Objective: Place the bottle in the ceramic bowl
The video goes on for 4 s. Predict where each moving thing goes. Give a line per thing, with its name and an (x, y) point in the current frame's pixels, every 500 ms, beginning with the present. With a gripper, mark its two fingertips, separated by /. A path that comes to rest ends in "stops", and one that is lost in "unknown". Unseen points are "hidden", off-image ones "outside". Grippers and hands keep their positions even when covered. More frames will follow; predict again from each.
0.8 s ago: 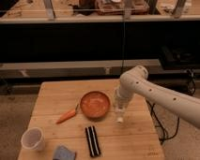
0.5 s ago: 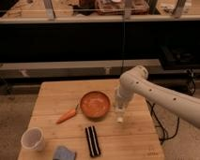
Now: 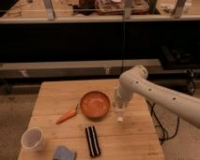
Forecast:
small clear bottle with white cap: (119, 109) (113, 104) (108, 101) (106, 99) (104, 98) (103, 96) (101, 95) (102, 99) (97, 101)
robot's right gripper: (118, 105)/(115, 104) (111, 101)/(109, 101) (106, 98)/(104, 98) (104, 97)/(102, 97) (103, 96)/(100, 96) (105, 95)/(96, 94) (107, 93)/(93, 93) (110, 93)/(91, 93) (111, 93)/(92, 92)

